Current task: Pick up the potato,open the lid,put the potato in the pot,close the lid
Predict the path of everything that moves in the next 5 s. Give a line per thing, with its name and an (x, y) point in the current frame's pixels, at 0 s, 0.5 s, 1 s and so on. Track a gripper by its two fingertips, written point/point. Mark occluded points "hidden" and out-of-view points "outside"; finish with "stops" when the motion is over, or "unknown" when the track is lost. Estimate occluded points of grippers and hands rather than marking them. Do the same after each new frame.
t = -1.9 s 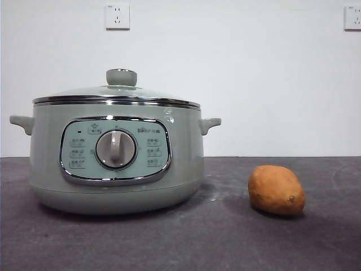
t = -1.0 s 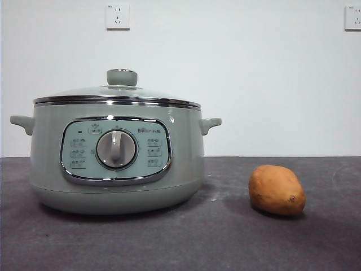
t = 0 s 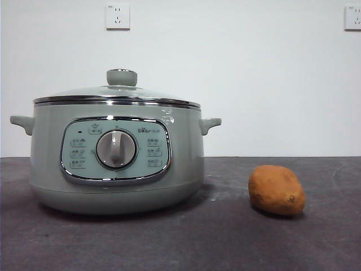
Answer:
orange-brown potato: (276, 190) (276, 190) (276, 190) (276, 190) (278, 191) (294, 145) (319, 104) (328, 97) (318, 93) (267, 65) (162, 93)
glass pot lid with knob: (117, 92) (117, 92) (117, 92) (117, 92) (117, 92) (117, 92) (117, 92) (117, 92) (111, 71) (62, 0) hidden
left gripper: outside outside (17, 5)/(22, 2) (19, 3)/(24, 1) (20, 3)/(24, 1) (11, 29)/(42, 4) (85, 58)/(116, 44) (109, 81)/(139, 76) (103, 58)/(132, 53) outside outside
right gripper: outside (341, 39)/(359, 52) (301, 45)/(347, 76) (257, 134)/(320, 149) (249, 195)/(302, 192) (264, 150)/(319, 146) (285, 110)/(340, 104) (294, 104)/(349, 96) (284, 98)/(344, 94) (239, 67)/(292, 68) (139, 97)/(181, 97)

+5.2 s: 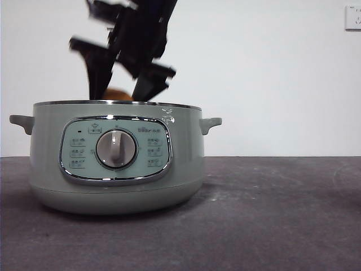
glass pot lid with knob: hidden hidden hidden hidden (112, 72) (118, 89) (117, 92) stops
left gripper: outside outside outside outside (110, 55)/(139, 55) (113, 81)/(143, 79) (112, 84)/(141, 82) (100, 39)/(116, 35) outside outside (83, 22)/(88, 18)
right gripper: (95, 110)/(132, 110) (95, 151)/(133, 155) (99, 125)/(151, 135) outside outside outside outside outside outside outside (305, 6)/(310, 12)

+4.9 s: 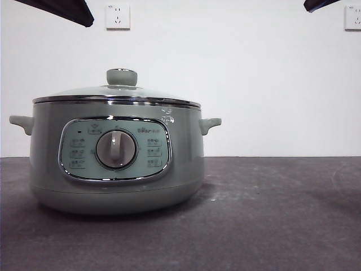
left gripper: (87, 26)/(92, 21) (65, 9)/(71, 4) (1, 19)/(4, 14) outside outside outside outside outside outside outside outside

